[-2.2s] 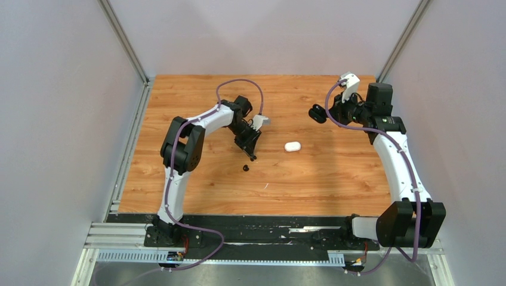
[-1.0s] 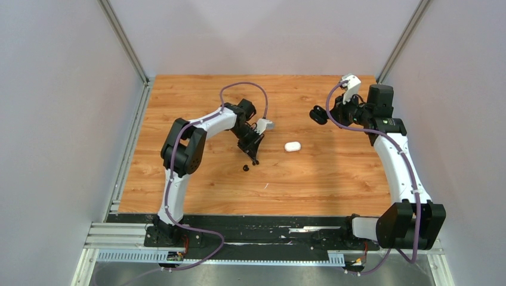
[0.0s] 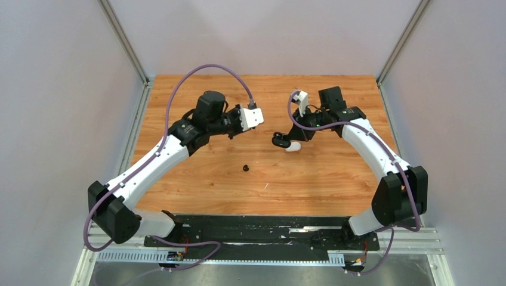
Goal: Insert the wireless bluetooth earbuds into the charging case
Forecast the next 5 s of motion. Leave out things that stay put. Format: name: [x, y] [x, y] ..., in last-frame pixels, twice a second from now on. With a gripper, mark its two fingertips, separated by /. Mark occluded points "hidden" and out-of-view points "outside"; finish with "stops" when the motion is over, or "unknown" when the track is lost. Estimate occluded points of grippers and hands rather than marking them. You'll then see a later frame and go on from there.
black charging case: [281, 140] hidden hidden hidden hidden hidden [263, 132] [261, 130] stops
robot's left gripper: [252, 123]/[252, 123] [260, 124]/[260, 124] [260, 124]/[260, 124] [260, 124]/[260, 124] [259, 122]/[259, 122] [256, 119]/[256, 119] [254, 129]/[254, 135] [261, 132]/[261, 138] [259, 128]/[260, 132] stops
robot's right gripper: [288, 137]/[288, 136] [270, 135]/[271, 134] [269, 126]/[270, 125] [267, 125]/[268, 124] [268, 125]/[269, 124] [268, 124]/[269, 123] [272, 130]/[272, 129] [268, 123]/[268, 122] [265, 124]/[265, 123] stops

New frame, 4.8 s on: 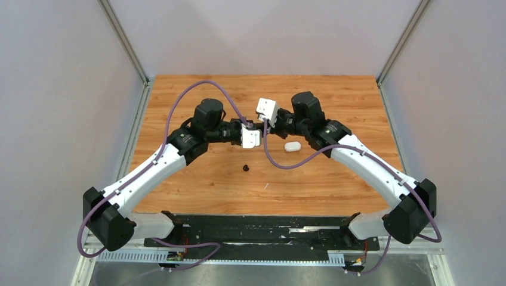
black charging case: [257, 130] [257, 129] [257, 129] [257, 130] hidden hidden [260, 124] [269, 129] [278, 138] [282, 147] [282, 147]
robot's left gripper: [261, 127]/[261, 132] [258, 129]/[258, 133] [257, 131]/[257, 133] [254, 127]/[254, 129] [255, 130]/[255, 131] [257, 129]/[257, 130] [251, 134]/[251, 135] [245, 131]/[246, 132] [239, 163]/[239, 163] [238, 173]/[239, 175] [234, 165]/[237, 170]
robot's right gripper: [262, 126]/[263, 124] [262, 125]/[263, 124] [262, 125]/[263, 123] [263, 124]/[263, 123] [263, 124]/[264, 122] [266, 120]/[267, 119] [265, 118]/[266, 117] [264, 121]/[264, 120] [286, 140]/[287, 139] [288, 143]/[289, 142] [289, 144]/[289, 142]

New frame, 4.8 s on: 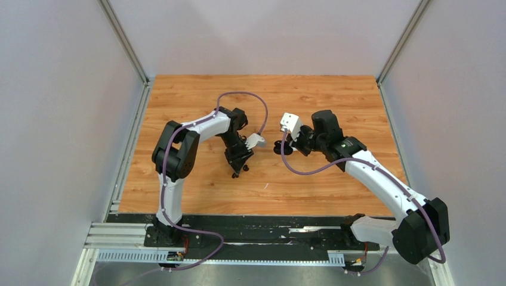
black charging case: [282, 148] [282, 147] [282, 146] [281, 146] [281, 146] [281, 146] [274, 150] [263, 146] stops
black earbud: [235, 175] [235, 176] [235, 176] [235, 176] [238, 174] [240, 172] [250, 147] hidden hidden hidden hidden
robot's left gripper: [237, 169]/[238, 173] [233, 165]/[235, 169] [234, 169]/[236, 173] [234, 173]/[236, 176] [237, 174]/[237, 175] [240, 170]/[240, 170] [250, 143]/[250, 143] [257, 145]/[257, 145] stops
robot's right gripper: [288, 144]/[289, 142] [288, 142]/[289, 141] [288, 142]/[289, 141] [287, 142]/[288, 141] [287, 143]/[287, 141] [287, 143]/[287, 142] [278, 145]/[279, 144] [267, 140]/[268, 138] stops

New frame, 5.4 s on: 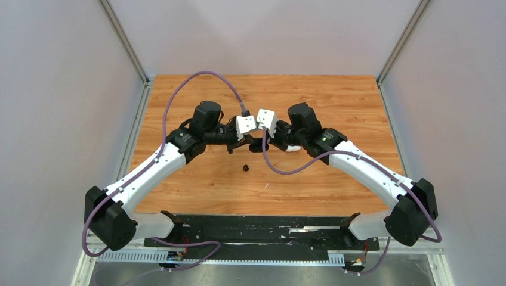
black charging case: [259, 145] [258, 145] [259, 143] [259, 142] [260, 143] [261, 142] [260, 143] [260, 143] [255, 145] [239, 147] [221, 145]
robot's left gripper: [254, 141]/[254, 141] [252, 144]/[252, 144] [255, 142]/[255, 142] [253, 138]/[255, 146] [238, 122]/[243, 140] [250, 137]/[254, 146] [256, 137]/[258, 142] [258, 138]/[258, 139] [254, 138]/[254, 139] [232, 142]/[232, 142] [206, 141]/[206, 141]
robot's right gripper: [263, 140]/[264, 139] [264, 139]/[264, 138] [265, 138]/[265, 136] [264, 137]/[265, 136] [265, 139]/[266, 137] [266, 137]/[267, 135] [265, 136]/[265, 135] [265, 136]/[265, 134] [267, 136]/[268, 131] [272, 131]/[273, 126] [270, 166]/[268, 159]

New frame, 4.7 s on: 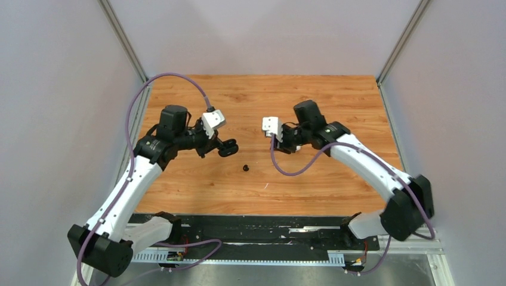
black charging case: [228, 148] [217, 143] [209, 139] [207, 138] [207, 139] [208, 139] [208, 139] [209, 140] [214, 140] [221, 140] [228, 140]
black earbud: [246, 167] [246, 168] [245, 169] [244, 170] [244, 171] [243, 171] [243, 171] [243, 172] [245, 159] [248, 142] [248, 126]
robot's left gripper: [222, 143]/[222, 143] [202, 140]/[202, 140] [199, 137]/[199, 137] [200, 137]/[200, 137] [201, 137]/[201, 137] [201, 137]/[201, 137] [201, 137]/[201, 137] [202, 138]/[202, 138] [202, 138]/[202, 138] [204, 139]/[204, 139] [222, 136]/[222, 136]
robot's right gripper: [270, 149]/[271, 143] [258, 158]/[255, 150] [250, 167]/[246, 158] [244, 174]/[240, 165] [248, 176]/[245, 167] [243, 168]/[241, 160] [244, 170]/[242, 162] [243, 172]/[241, 165] [243, 173]/[242, 171] [247, 165]/[247, 164] [251, 126]/[251, 125]

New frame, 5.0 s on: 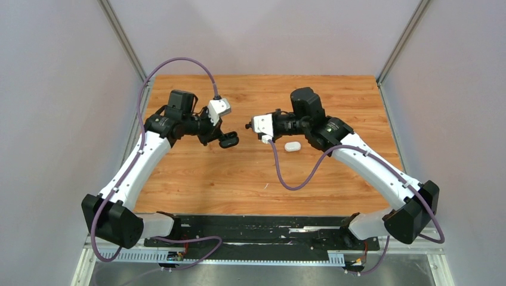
black charging case: [229, 140] [230, 138] [231, 136] [231, 135] [230, 133] hidden hidden hidden [238, 141] [248, 154] [255, 164]
robot's left gripper: [223, 136]/[223, 136] [225, 129]/[225, 129] [225, 128]/[225, 128] [225, 127]/[225, 127] [224, 125]/[224, 125] [223, 124]/[223, 124] [223, 125]/[223, 125] [225, 125]/[225, 125] [233, 135]/[233, 135] [246, 149]/[246, 149] [253, 154]/[254, 157]
robot's right gripper: [250, 126]/[250, 125] [236, 129]/[236, 128] [234, 131]/[234, 130] [234, 132]/[234, 130] [233, 132]/[233, 130] [232, 131]/[232, 130] [232, 132]/[232, 126] [242, 125]/[243, 115] [266, 138]/[270, 126] [270, 155]/[273, 142] [276, 161]/[280, 148]

